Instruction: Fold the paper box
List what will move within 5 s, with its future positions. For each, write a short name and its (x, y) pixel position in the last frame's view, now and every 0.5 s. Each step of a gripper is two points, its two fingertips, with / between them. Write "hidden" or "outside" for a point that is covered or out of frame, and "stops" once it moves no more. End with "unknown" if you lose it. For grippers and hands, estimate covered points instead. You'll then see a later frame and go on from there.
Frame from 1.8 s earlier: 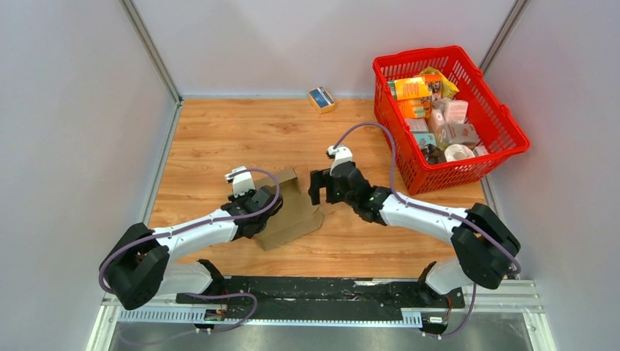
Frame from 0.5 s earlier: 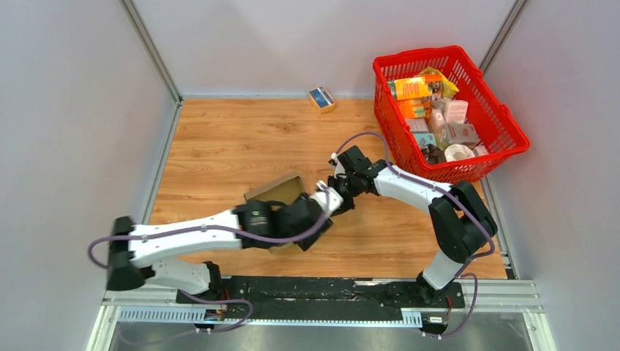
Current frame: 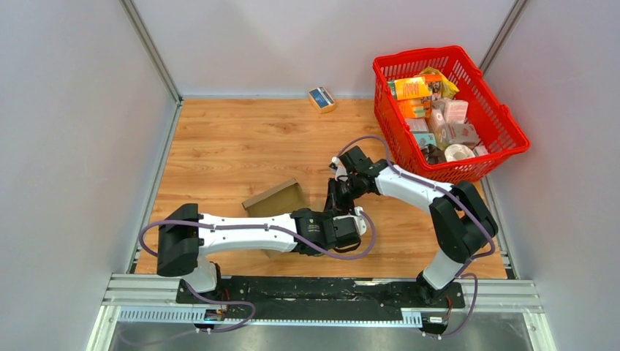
brown cardboard box: (281, 215) (285, 211) (278, 212) (291, 208) (291, 208) (290, 209) (288, 210) (286, 211) (284, 211) (285, 210) (296, 201)
robot's left gripper: (310, 223)/(315, 235) (308, 227)/(308, 227) (274, 178)/(274, 178) (277, 181)/(285, 164) (231, 195)/(238, 190) (252, 222)/(252, 222) (263, 215)/(263, 215) (250, 210)/(258, 206) (230, 192)/(235, 189) (259, 206)/(260, 205) (239, 213)/(255, 205)
robot's right gripper: (321, 221)/(321, 221) (321, 210)/(330, 213) (354, 170)/(378, 170) (332, 221)/(353, 214) (332, 214)/(352, 210) (303, 171)/(308, 169) (290, 197)/(293, 196) (306, 190)/(324, 180) (338, 242)/(352, 238) (309, 231)/(320, 232) (340, 208)/(359, 205)

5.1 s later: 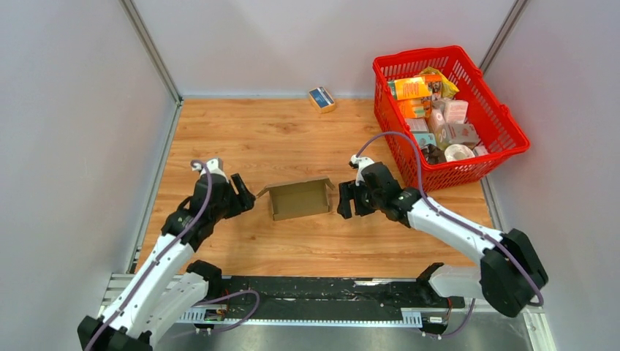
brown cardboard box: (299, 199) (299, 198) (299, 199) (299, 200) (298, 202) (300, 207) (299, 214) (297, 223) (297, 230) (301, 233) (304, 235)
robot's left gripper: (237, 204)/(254, 198) (242, 197)/(260, 200) (259, 184)/(265, 186) (272, 185)/(272, 185) (270, 198)/(270, 198) (270, 201)/(270, 201) (271, 202)/(271, 202) (260, 211)/(273, 210) (279, 200)/(283, 200) (290, 229)/(293, 229) (258, 219)/(273, 216)
robot's right gripper: (339, 210)/(358, 204) (325, 190)/(341, 180) (323, 182)/(327, 179) (326, 178)/(326, 178) (325, 193)/(325, 193) (331, 205)/(356, 199) (302, 201)/(318, 181) (299, 209)/(303, 201) (297, 248)/(311, 225) (317, 239)/(325, 235) (328, 233)/(339, 230)

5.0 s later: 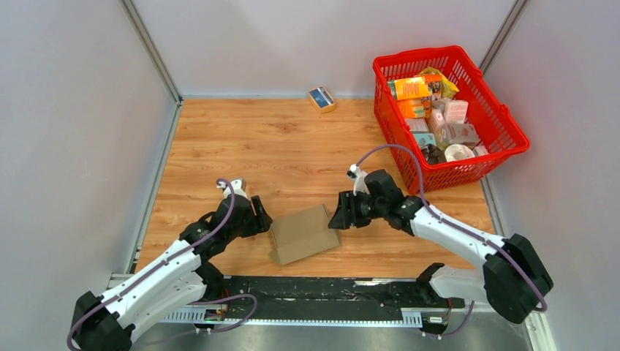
brown cardboard box: (304, 235) (308, 234) (312, 230) (314, 227) (309, 225) (307, 226) (306, 229) (306, 231) hidden hidden (322, 233)
robot's left gripper: (256, 223)/(271, 220) (263, 234)/(278, 229) (273, 231)/(285, 225) (279, 228)/(290, 221) (283, 225)/(290, 218) (277, 226)/(282, 214) (279, 229)/(282, 216) (259, 218)/(270, 207) (260, 219)/(268, 218) (266, 216)/(278, 217) (280, 210)/(292, 215)
robot's right gripper: (328, 227)/(339, 224) (329, 214)/(332, 213) (332, 212)/(335, 212) (333, 209)/(336, 210) (329, 213)/(346, 212) (299, 248)/(312, 217) (296, 240)/(305, 217) (309, 235)/(317, 221) (307, 236)/(315, 219) (320, 250)/(333, 226) (319, 247)/(334, 223)

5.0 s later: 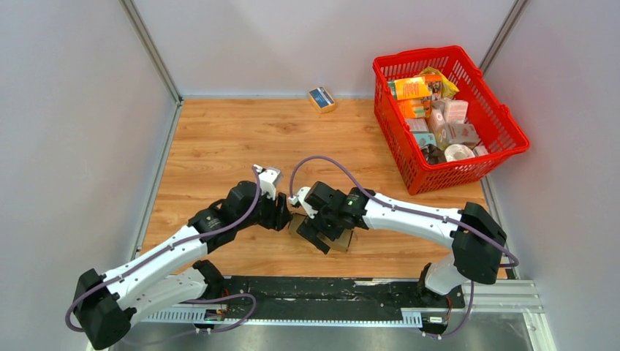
brown cardboard box: (322, 233) (321, 231) (321, 230) (321, 229) (319, 222) (314, 217) (312, 215) stops
robot's left gripper: (280, 210)/(292, 216) (282, 209)/(291, 214) (291, 207)/(291, 207) (279, 204)/(287, 208) (282, 200)/(291, 205) (277, 199)/(285, 204) (270, 197)/(287, 207) (277, 195)/(285, 200) stops
robot's right gripper: (319, 247)/(334, 223) (319, 245)/(335, 222) (319, 246)/(335, 223) (324, 244)/(342, 221) (327, 232)/(337, 220) (320, 228)/(329, 215) (320, 228)/(327, 215) stops

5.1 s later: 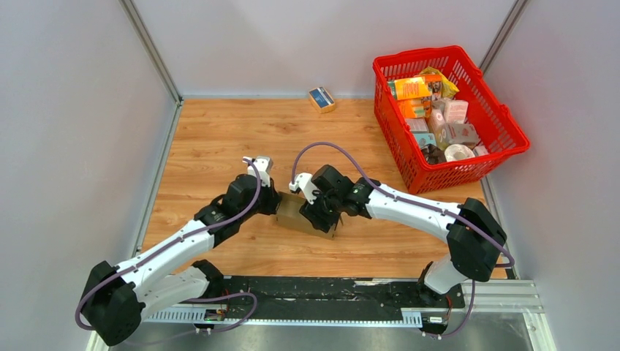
robot's left gripper: (281, 198)/(281, 198) (279, 199)/(279, 199) (279, 200)/(279, 200) (280, 200)/(280, 200) (281, 199)/(281, 199) (284, 201)/(284, 201) (285, 203)/(285, 203) (288, 209)/(288, 209) (286, 212)/(286, 212) stops
robot's right gripper: (316, 226)/(323, 212) (315, 225)/(328, 208) (334, 220)/(355, 210) (340, 215)/(345, 212) (339, 212)/(339, 212) (340, 212)/(340, 212) (343, 212)/(343, 212) (337, 219)/(351, 215) (334, 214)/(357, 225) (318, 205)/(334, 228) (319, 203)/(332, 228)

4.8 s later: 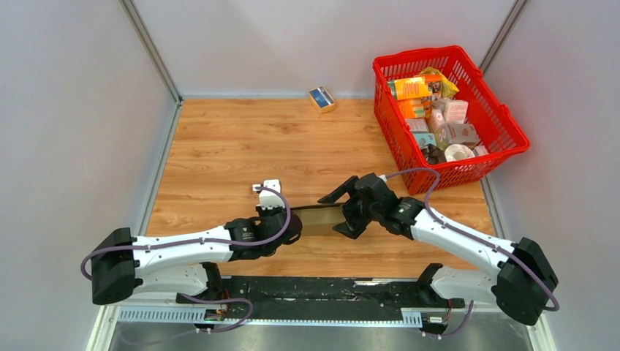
brown cardboard box: (318, 220) (316, 222) (315, 222) (318, 220) (323, 217) (325, 218) (326, 221) (320, 223) (287, 202) (259, 213) (235, 231)
robot's left gripper: (285, 213)/(285, 213) (281, 221)/(288, 221) (290, 217)/(295, 218) (306, 224)/(309, 225) (311, 223)/(313, 224) (317, 227)/(319, 228) (314, 247)/(321, 250) (285, 220)/(295, 226) (263, 219)/(274, 225) (250, 212)/(262, 218) (247, 209)/(259, 215)
robot's right gripper: (319, 201)/(333, 226) (321, 207)/(330, 225) (320, 209)/(329, 224) (323, 210)/(331, 219) (340, 203)/(348, 203) (345, 197)/(348, 197) (350, 217)/(373, 218) (326, 222)/(346, 235) (285, 194)/(307, 200) (244, 218)/(263, 219) (222, 240)/(240, 241)

